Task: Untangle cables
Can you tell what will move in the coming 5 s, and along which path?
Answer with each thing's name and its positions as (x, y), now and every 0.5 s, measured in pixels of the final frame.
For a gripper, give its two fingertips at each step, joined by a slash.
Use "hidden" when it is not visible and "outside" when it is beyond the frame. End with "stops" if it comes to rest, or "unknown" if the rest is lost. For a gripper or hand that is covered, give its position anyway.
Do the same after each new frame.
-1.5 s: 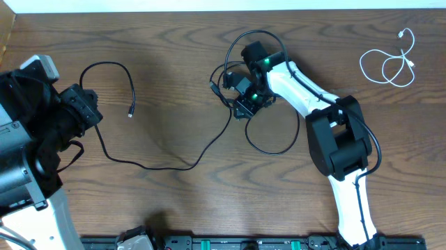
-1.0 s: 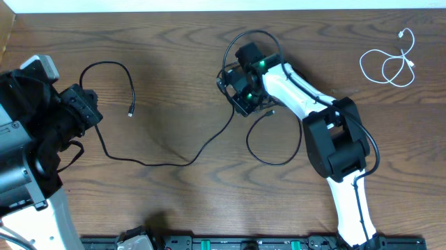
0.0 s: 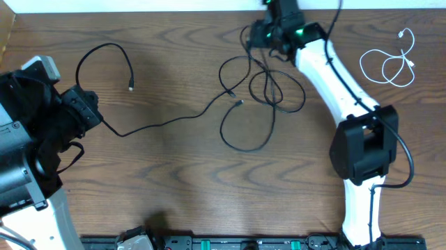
black cable with large plug: (139, 97) (145, 97) (150, 97) (150, 93) (149, 90) (148, 88) (152, 91) (160, 96) (164, 104) (161, 106) (153, 103)
coiled black cable: (263, 90) (263, 87) (263, 85) (260, 89) (256, 92) (256, 92) (250, 93) stops
robot's left gripper: (93, 96)/(94, 95) (88, 84)/(90, 83) outside outside outside outside outside outside (132, 3)/(133, 3) outside outside
robot's right gripper: (258, 31)/(258, 31) (300, 50)/(304, 51) (276, 63)/(291, 66) (251, 63)/(272, 64) (211, 102)/(230, 101) (203, 126)/(220, 126) (209, 130)/(209, 130) (234, 106)/(234, 106) (249, 80)/(249, 80) (234, 99)/(247, 97) (215, 120)/(234, 116)

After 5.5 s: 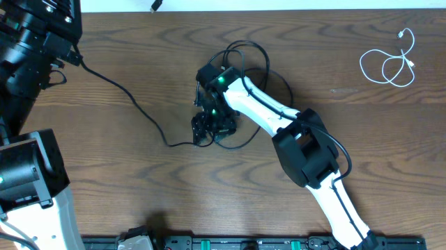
black cable with large plug: (143, 101) (146, 104) (150, 108) (144, 128) (154, 151) (174, 157) (185, 154) (187, 153) (187, 153) (187, 153) (192, 153)
robot's left gripper: outside outside outside (103, 51)/(105, 51) (108, 102)/(109, 102) (138, 113)/(139, 112) (162, 106)/(163, 106) (166, 104)/(167, 103) (166, 103)/(167, 102) (167, 103)/(168, 102) (188, 105)/(189, 104)
robot's right gripper: (195, 143)/(214, 140) (201, 143)/(202, 142) (203, 141)/(203, 141) (203, 144)/(204, 143) (202, 143)/(207, 142) (216, 118)/(226, 117) (236, 102)/(249, 102) (236, 101)/(252, 101) (235, 100)/(252, 100) (235, 100)/(252, 100) (235, 105)/(251, 103)

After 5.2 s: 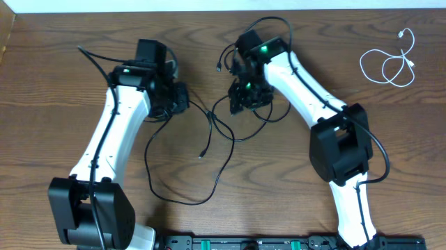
black cable with large plug: (194, 153) (187, 153) (187, 153) (187, 153) (192, 155) (192, 141) (194, 108) (193, 110) (193, 112) (197, 123) (190, 127)
robot's left gripper: (182, 107)/(184, 107) (160, 105)/(161, 105) (160, 105)/(161, 105) (160, 105)/(161, 105) (160, 105)/(161, 105) (159, 88)/(160, 88) (158, 74)/(159, 74) (172, 80)/(173, 79) (181, 82)/(182, 82) (186, 97)/(194, 91) (165, 95)/(183, 84)
robot's right gripper: (232, 112)/(248, 109) (221, 132)/(233, 124) (225, 133)/(235, 126) (228, 136)/(237, 129) (236, 142)/(236, 142) (243, 129)/(243, 129) (244, 101)/(244, 101) (216, 92)/(216, 92) (208, 87)/(208, 87) (209, 94)/(209, 94) (210, 97)/(210, 97)

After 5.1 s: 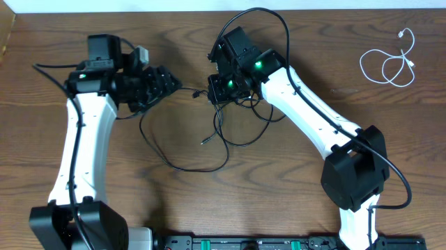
black cable with large plug: (189, 128) (188, 127) (186, 127) (179, 123) (171, 119) (170, 118) (170, 119) (173, 120) (187, 125) (194, 127) (198, 129)
robot's left gripper: (161, 96)/(180, 85) (134, 109)/(159, 97) (128, 123)/(147, 112) (122, 121)/(141, 108) (118, 113)/(131, 107) (102, 106)/(106, 105) (109, 113)/(111, 113) (121, 114)/(123, 113) (136, 119)/(137, 119) (152, 117)/(153, 116) (153, 117)/(154, 116)
robot's right gripper: (210, 97)/(210, 97) (211, 97)/(211, 97) (191, 88)/(191, 88) (180, 72)/(180, 72) (190, 81)/(190, 81) (192, 81)/(192, 81) (193, 83)/(193, 83) (193, 85)/(196, 84) (192, 90)/(217, 87) (207, 90)/(227, 87) (209, 109)/(224, 99)

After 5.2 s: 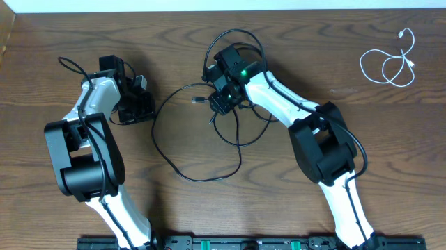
black cable with large plug: (201, 130) (201, 137) (205, 136) (228, 122) (261, 111) (319, 106) (328, 107) (331, 105) stops
robot's left gripper: (153, 117)/(154, 116) (153, 116)/(155, 116) (135, 104)/(158, 97) (106, 68)/(140, 63) (106, 69)/(140, 63) (106, 70)/(140, 63) (108, 74)/(141, 67) stops
robot's right gripper: (213, 108)/(222, 101) (223, 107)/(223, 107) (224, 102)/(224, 102) (256, 38)/(256, 38) outside outside outside outside (401, 27)/(436, 34) (339, 58)/(371, 57) (329, 67)/(364, 63)

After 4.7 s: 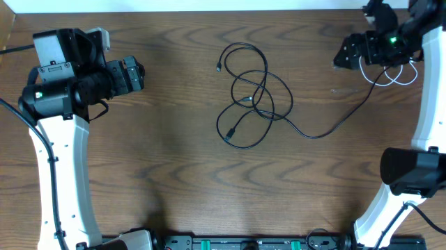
black cable with large plug: (331, 105) (331, 105) (331, 105) (331, 105) (331, 105) (331, 105) (331, 105) (334, 107) (332, 113) (360, 83) (418, 27)
robot's right gripper: (334, 62)/(367, 60) (334, 81)/(372, 76) (301, 114)/(331, 105) (288, 128)/(310, 117) (285, 131)/(304, 120) (285, 128)/(301, 118) (287, 128)/(301, 120) (293, 127)/(293, 127) (288, 134)/(288, 134) (340, 70)/(340, 70) outside

